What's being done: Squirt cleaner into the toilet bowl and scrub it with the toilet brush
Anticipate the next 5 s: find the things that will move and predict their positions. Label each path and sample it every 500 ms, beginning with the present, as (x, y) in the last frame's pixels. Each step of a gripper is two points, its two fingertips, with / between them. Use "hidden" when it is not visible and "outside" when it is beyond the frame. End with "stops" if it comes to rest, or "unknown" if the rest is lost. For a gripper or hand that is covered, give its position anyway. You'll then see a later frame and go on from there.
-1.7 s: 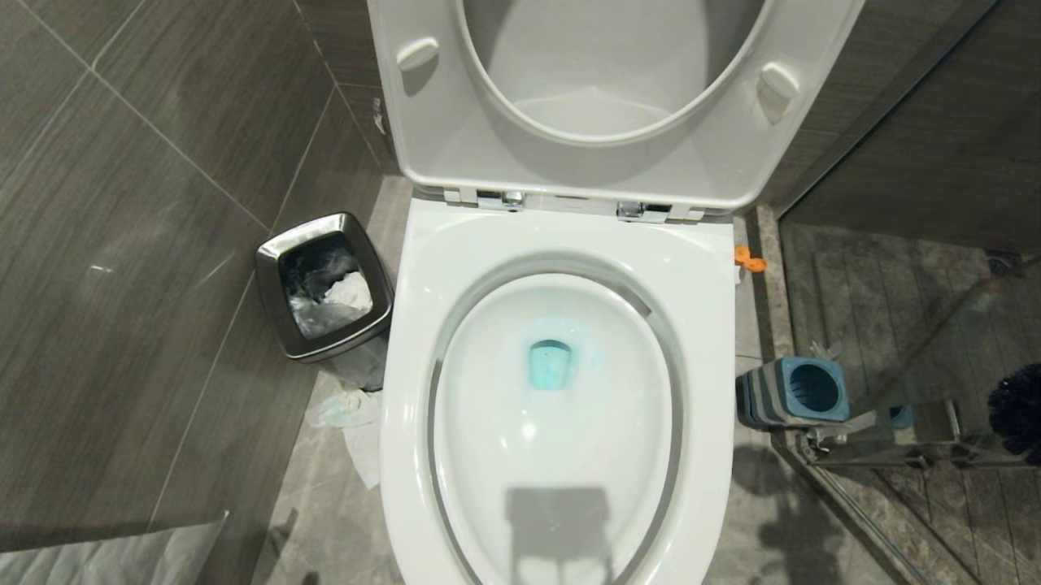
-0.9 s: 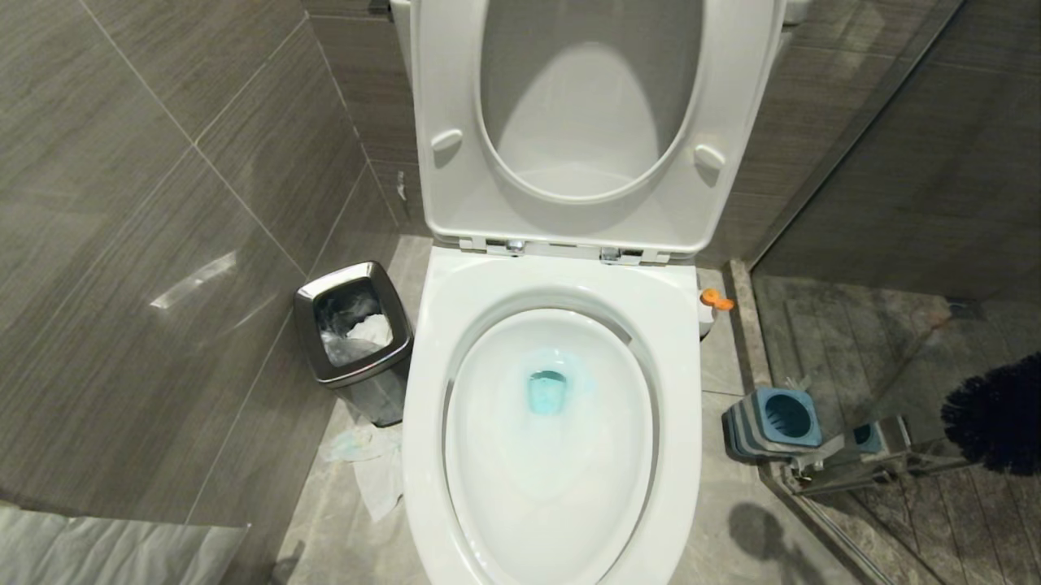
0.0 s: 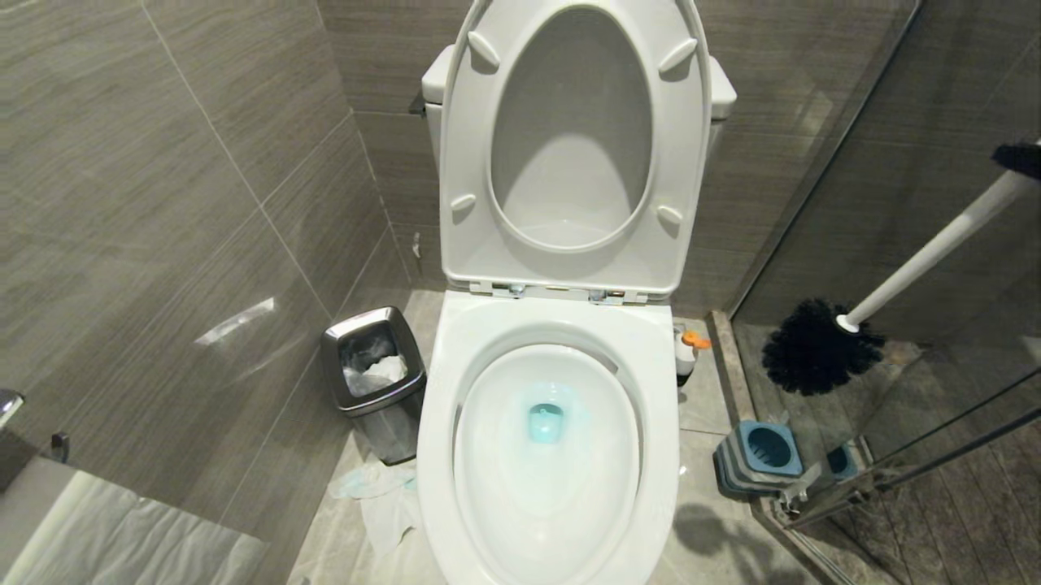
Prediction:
toilet brush with white handle and black bristles: (916, 268) (793, 229) (680, 234) (590, 276) (567, 304) (563, 309) (534, 333) (539, 367) (574, 370) (600, 336) (587, 313)
robot's right gripper: (998, 154)/(1010, 154) (790, 173)/(803, 172) (666, 201)/(678, 200) (581, 256)/(593, 256) (565, 281)/(576, 280) (561, 283)/(571, 283) (529, 296)/(538, 295) (526, 347)/(536, 346) (571, 348)/(582, 347) (606, 314)/(617, 314) (586, 291)/(596, 292)

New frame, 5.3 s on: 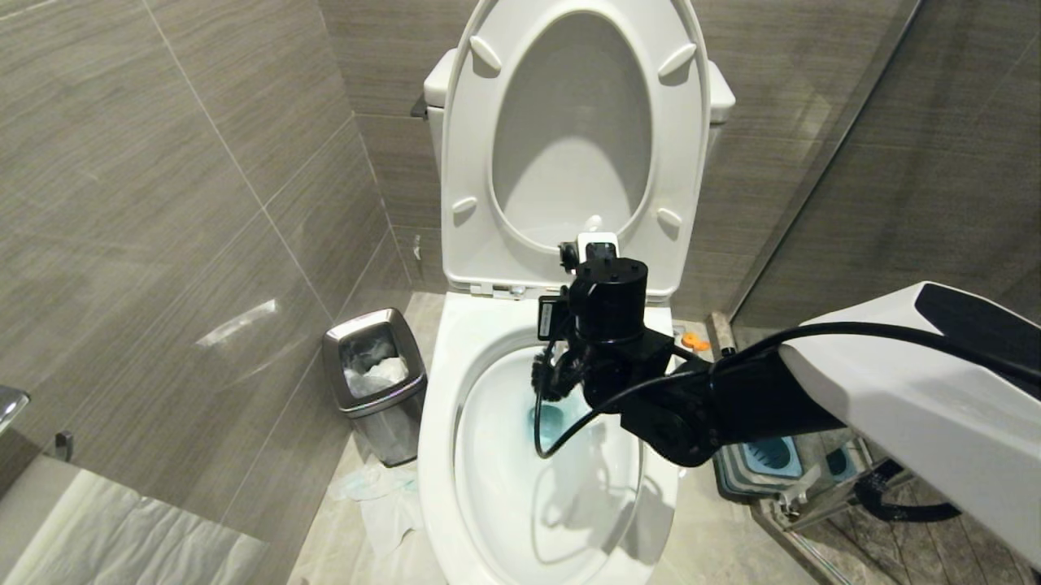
toilet brush with white handle and black bristles: (571, 309) (554, 356) (537, 403) (600, 404) (634, 362) (597, 317) (550, 318) (517, 344) (538, 360) (586, 370) (593, 361)
robot's right gripper: (567, 287)/(578, 287) (503, 310)/(514, 309) (519, 373)/(530, 371) (595, 378)/(608, 377) (634, 341)/(646, 341) (593, 296)/(604, 297) (546, 297)/(556, 296) (504, 319)/(514, 318) (527, 346)/(538, 344) (580, 360)/(592, 359) (618, 340)/(630, 339)

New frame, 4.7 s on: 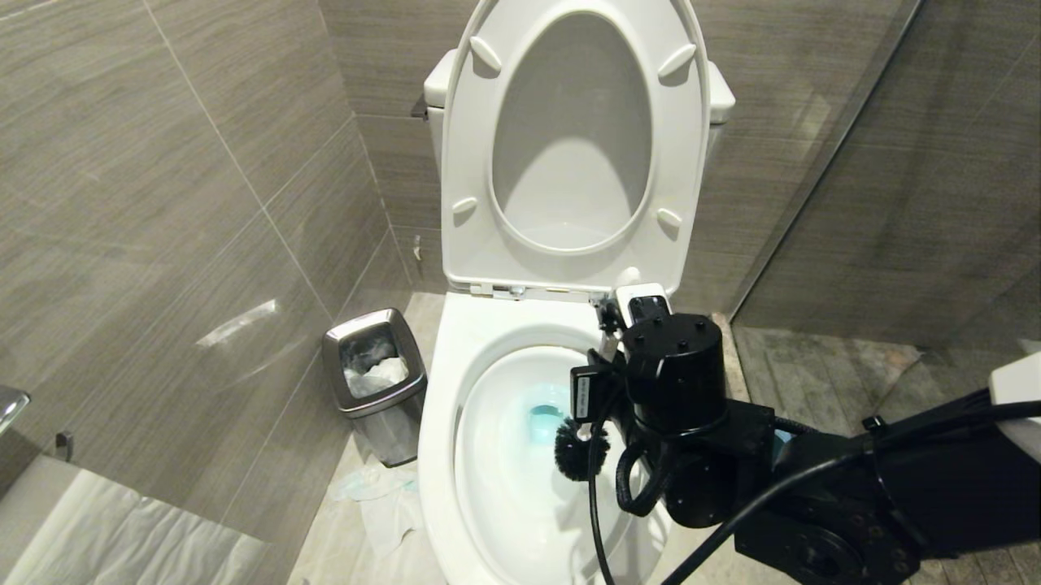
toilet brush with white handle and black bristles: (602, 374) (588, 355) (574, 335) (549, 328) (517, 374) (570, 383) (603, 360) (582, 336) (562, 347) (561, 346) (557, 355)
robot's right gripper: (596, 351)/(608, 350) (621, 332)/(633, 332) (595, 307)/(605, 307) (547, 307)/(557, 306) (504, 348)/(515, 346) (562, 389)/(574, 388) (606, 340)/(618, 340) (582, 314)/(593, 314) (549, 333)/(560, 333) (563, 316)/(575, 316) (567, 324)/(578, 324)

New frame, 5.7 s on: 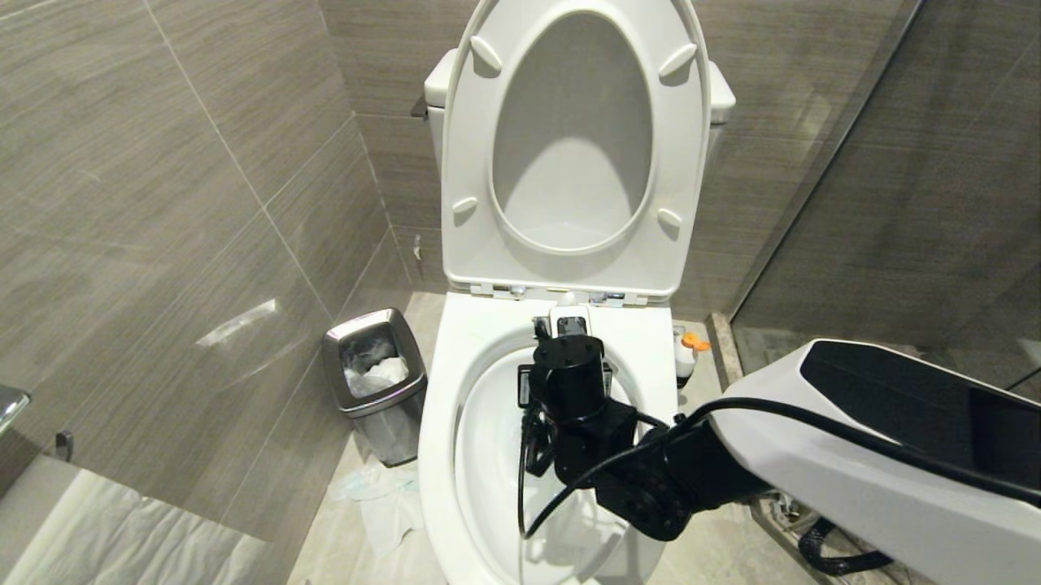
toilet brush with white handle and black bristles: (553, 369) (585, 335) (594, 310) (557, 321) (542, 325) (561, 322) (586, 321) (609, 350) (574, 390) (520, 375) (537, 338)
robot's right gripper: (550, 350)/(561, 350) (584, 313)/(595, 313) (591, 291)/(603, 292) (549, 295)/(561, 295) (527, 308)/(538, 308) (551, 299)/(561, 300) (580, 300)/(591, 301) (608, 329)/(620, 329) (569, 369)/(583, 368) (512, 350)/(525, 349) (533, 316)/(544, 316)

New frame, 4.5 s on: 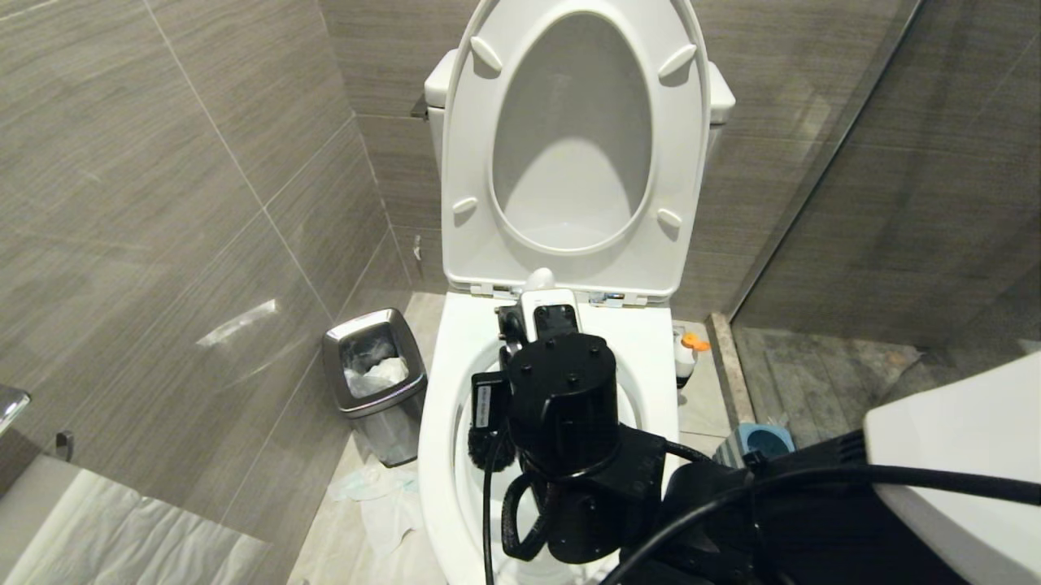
toilet brush with white handle and black bristles: (516, 374) (540, 337) (586, 322) (598, 347) (576, 366) (540, 356) (545, 334) (575, 331) (580, 354) (572, 388) (562, 382)
robot's right gripper: (510, 349)/(523, 348) (536, 314)/(547, 314) (580, 303)/(590, 304) (608, 327)/(620, 326) (570, 359)/(582, 358) (530, 343)/(543, 342) (537, 308)/(548, 308) (570, 301)/(580, 301) (605, 343)/(616, 341) (570, 372)/(582, 370) (540, 361)/(553, 360)

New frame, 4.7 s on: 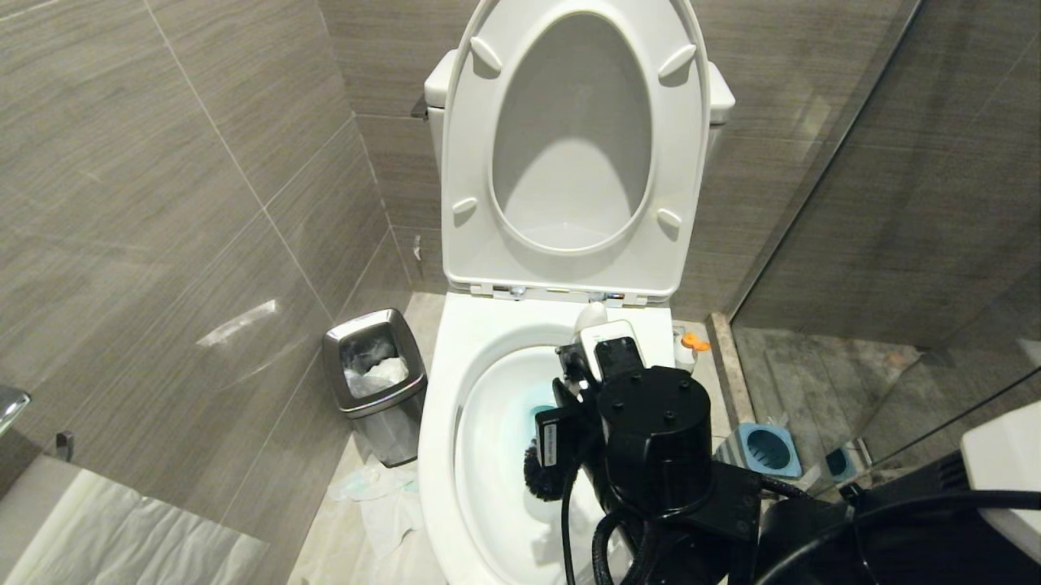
toilet brush with white handle and black bristles: (569, 400) (558, 374) (552, 349) (578, 336) (579, 334) (555, 360) (557, 344) (569, 309) (551, 350) (555, 348) (590, 309)
robot's right gripper: (561, 380)/(574, 378) (527, 351)/(539, 350) (547, 328)/(558, 327) (575, 313)/(586, 313) (572, 314)/(583, 313) (550, 340)/(560, 339) (552, 319)/(562, 319) (568, 283)/(580, 283) (544, 331)/(554, 331) (545, 336)/(555, 336) (587, 267)/(600, 267)

